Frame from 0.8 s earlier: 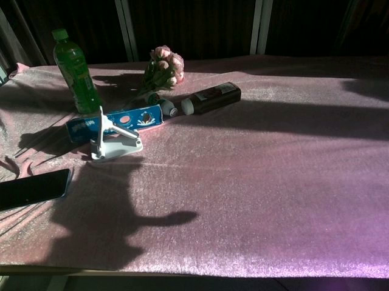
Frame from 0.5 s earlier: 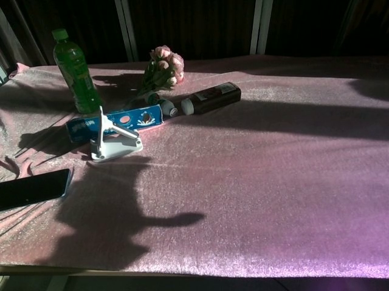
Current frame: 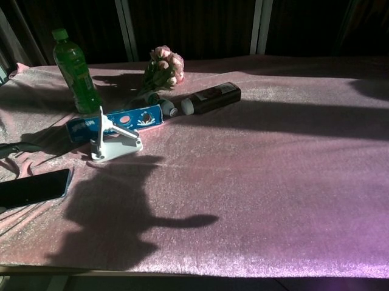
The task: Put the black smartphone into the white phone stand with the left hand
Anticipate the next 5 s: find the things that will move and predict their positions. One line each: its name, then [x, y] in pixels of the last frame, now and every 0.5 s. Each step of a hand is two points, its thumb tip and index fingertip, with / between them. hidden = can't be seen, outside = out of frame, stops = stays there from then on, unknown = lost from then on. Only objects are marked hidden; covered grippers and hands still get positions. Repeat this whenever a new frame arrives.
black smartphone with blue case: [29, 190] [29, 190] [28, 191] [23, 188] [21, 156] [19, 81] [62, 69] [87, 93] [93, 108] [95, 117] [95, 117]
left black robot hand: [6, 209]/[42, 149] [30, 209]/[58, 158] [40, 208]/[62, 168] [36, 204]/[55, 170] [31, 158]/[41, 124] [19, 72]/[25, 47] [62, 67]/[55, 27] [87, 90]/[78, 49] [94, 105]/[88, 68] [97, 113]/[94, 79] [97, 113]/[94, 79]

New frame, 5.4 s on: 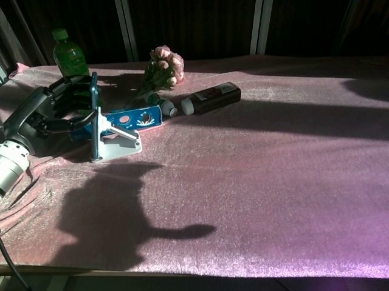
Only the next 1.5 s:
left black robot hand: [97, 112]/[94, 78] [97, 115]/[95, 81] [92, 116]/[81, 64] [36, 113]/[25, 49]

